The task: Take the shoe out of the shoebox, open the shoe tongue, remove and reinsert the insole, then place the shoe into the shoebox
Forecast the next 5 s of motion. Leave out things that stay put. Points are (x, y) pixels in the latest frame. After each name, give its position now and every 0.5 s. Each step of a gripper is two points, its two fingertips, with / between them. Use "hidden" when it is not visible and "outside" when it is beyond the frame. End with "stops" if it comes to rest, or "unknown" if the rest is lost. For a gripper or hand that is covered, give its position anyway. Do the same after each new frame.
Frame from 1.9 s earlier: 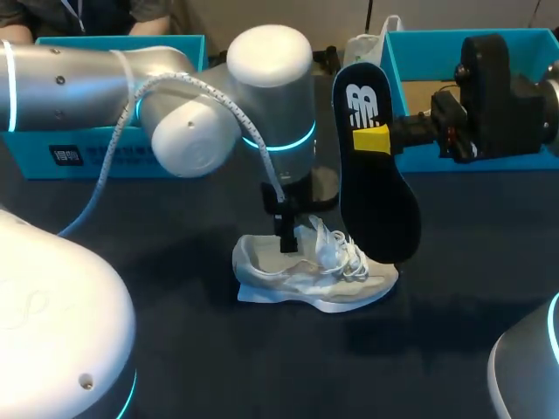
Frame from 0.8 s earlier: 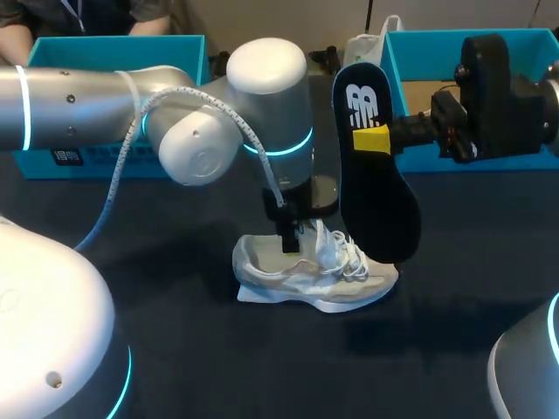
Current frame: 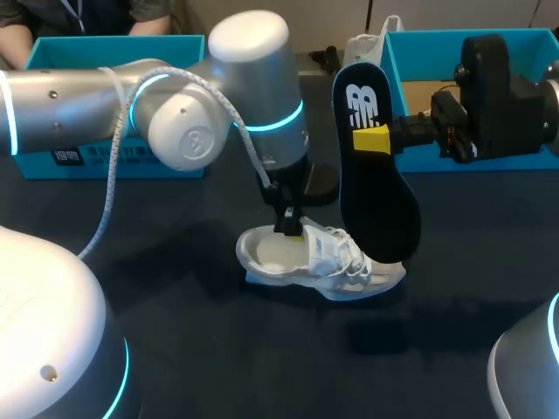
white sneaker: (320, 262) (305, 258) (299, 254) (285, 266) (292, 275) (299, 284) (305, 286) stops
robot's left gripper: (299, 239)/(299, 241) (295, 221)/(293, 223) (298, 216)/(296, 218) (297, 233)/(295, 233) (301, 248)/(299, 248) (313, 256)/(310, 256) (324, 262)/(322, 263) (357, 240)/(321, 246) (360, 184)/(314, 203) (348, 163)/(306, 185) (332, 126)/(303, 156)

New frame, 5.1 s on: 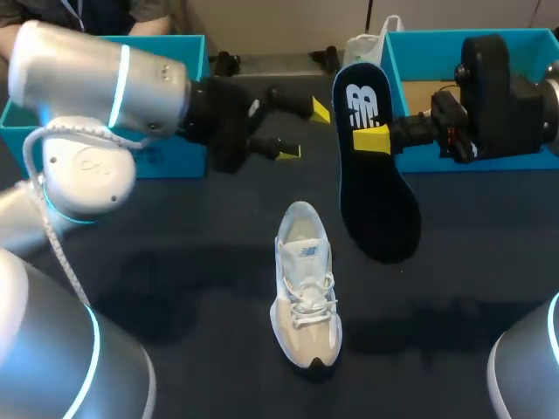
black and blue insole: (374, 166) (385, 153) (384, 138) (384, 125) (375, 109) (365, 110) (354, 111) (345, 113) stops
robot's left gripper: (327, 120)/(301, 151) (306, 97)/(299, 136) (299, 95)/(299, 134) (298, 95)/(299, 134) (299, 95)/(299, 134) (298, 95)/(298, 134) (298, 94)/(298, 133) (309, 94)/(306, 132) (323, 95)/(319, 133) (336, 97)/(333, 124) (343, 101)/(341, 116)
robot's right gripper: (354, 141)/(354, 140) (370, 123)/(370, 122) (365, 107)/(365, 107) (367, 85)/(367, 86) (357, 69)/(357, 69) (342, 65)/(342, 66) (337, 63)/(337, 64) (329, 71)/(329, 72) stops

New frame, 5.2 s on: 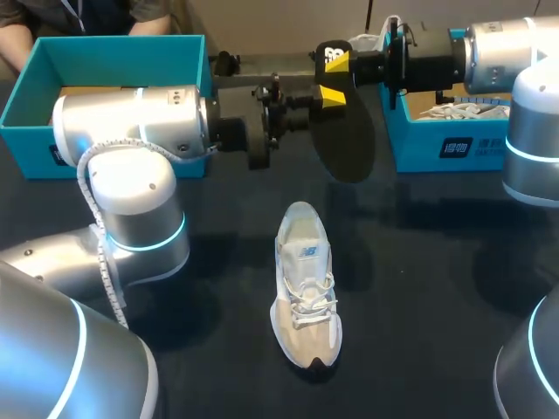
black and blue insole: (341, 113) (341, 112) (341, 106) (309, 113) (292, 103) (275, 93) (272, 88) (261, 93) (269, 110) (276, 125) (283, 134)
robot's left gripper: (344, 101)/(342, 114) (342, 106)/(341, 111) (341, 105)/(340, 107) (306, 106)/(306, 109) (280, 107)/(280, 111) (276, 96)/(276, 99) (273, 92)/(274, 95) (262, 96)/(262, 97) (271, 109)/(271, 109) (279, 116)/(279, 115) (287, 124)/(287, 122)
robot's right gripper: (325, 71)/(326, 73) (326, 71)/(326, 73) (327, 65)/(327, 74) (343, 53)/(344, 96) (348, 53)/(349, 99) stops

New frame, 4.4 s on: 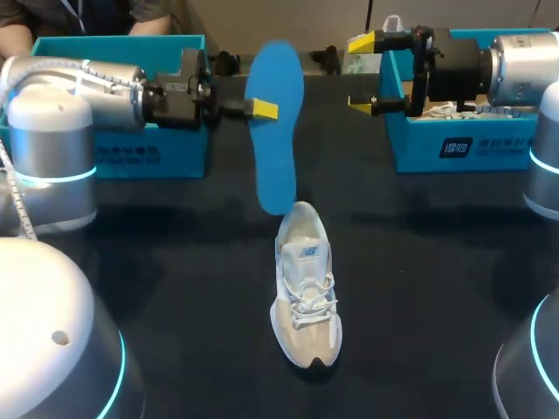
black and blue insole: (275, 123) (282, 132) (288, 141) (294, 150) stops
robot's left gripper: (277, 114)/(277, 113) (287, 123)/(287, 121) (292, 131)/(292, 129) stops
robot's right gripper: (349, 53)/(349, 99) (349, 52)/(349, 99) (346, 59)/(350, 102) (335, 43)/(356, 86) (323, 35)/(359, 72) (300, 51)/(345, 79) (273, 64)/(325, 81) (257, 78)/(312, 84) (247, 75)/(303, 80) (262, 73)/(314, 88) (276, 80)/(323, 106)

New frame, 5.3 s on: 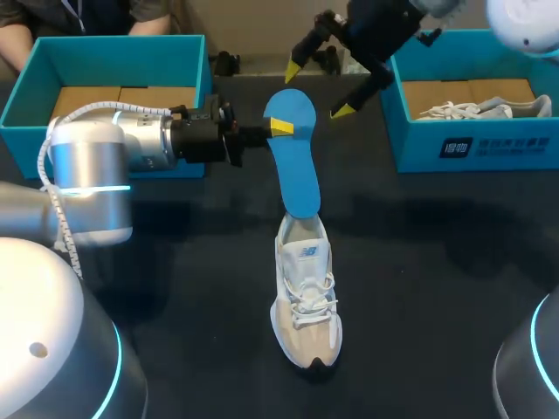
black and blue insole: (294, 150) (294, 149) (286, 135) (277, 112) (268, 100) (255, 89) (240, 93) (242, 116) (248, 125) (256, 130) (266, 131)
robot's left gripper: (293, 132)/(293, 130) (293, 132)/(293, 130) (284, 121)/(284, 120) (279, 107)/(278, 106) (268, 101)/(268, 102) (254, 101)/(253, 103) (236, 103)/(236, 106) (246, 117)/(246, 120) (251, 122)/(250, 125) (258, 128)/(258, 130) (265, 129)/(265, 131)
robot's right gripper: (288, 83)/(329, 113) (297, 88)/(327, 125) (306, 94)/(328, 134) (312, 97)/(326, 138) (312, 97)/(327, 138) (312, 97)/(326, 138) (312, 98)/(327, 138) (312, 97)/(327, 138) (312, 97)/(326, 137) (303, 110)/(313, 150) (297, 120)/(303, 160)

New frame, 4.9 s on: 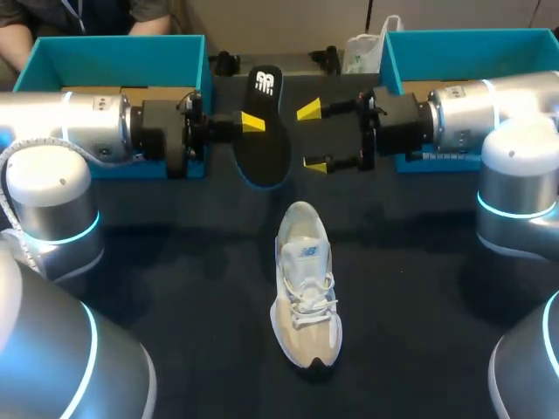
black and blue insole: (263, 130) (277, 133) (280, 129) (282, 130) (284, 132) (286, 133) (303, 129) (318, 127) (328, 131) (333, 135) (335, 137)
robot's left gripper: (264, 128)/(264, 130) (277, 130)/(277, 132) (281, 127)/(281, 129) (284, 128)/(284, 130) (285, 128)/(285, 130) (283, 125)/(283, 136) (255, 124)/(245, 167) (252, 124)/(238, 169) (239, 149)/(225, 200) (236, 162)/(225, 212) (237, 173)/(233, 219)
robot's right gripper: (297, 120)/(303, 161) (290, 125)/(296, 162) (283, 136)/(286, 156) (279, 142)/(281, 153) (282, 145)/(283, 152) (287, 148)/(287, 150) (308, 143)/(308, 144) (313, 140)/(313, 141) (331, 158)/(331, 159) (333, 158)/(333, 159) (332, 163)/(332, 163)

